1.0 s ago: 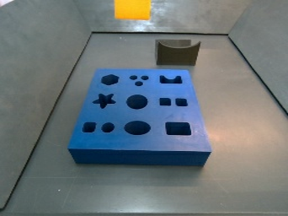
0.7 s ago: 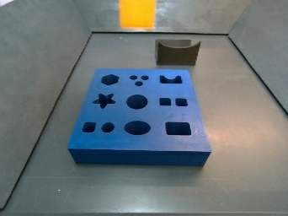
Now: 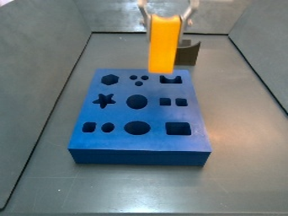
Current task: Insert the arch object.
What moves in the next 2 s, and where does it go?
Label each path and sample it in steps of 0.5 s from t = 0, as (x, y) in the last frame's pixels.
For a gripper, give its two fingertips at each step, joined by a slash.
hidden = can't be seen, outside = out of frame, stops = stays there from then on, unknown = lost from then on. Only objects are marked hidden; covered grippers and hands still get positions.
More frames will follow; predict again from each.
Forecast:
yellow arch block: (164, 44) (176, 51) (181, 57) (172, 61) (167, 74)
robot gripper: (149, 42)/(180, 44) (162, 49)/(191, 50) (167, 55)/(196, 56) (158, 60)/(187, 61) (154, 74)/(180, 74)

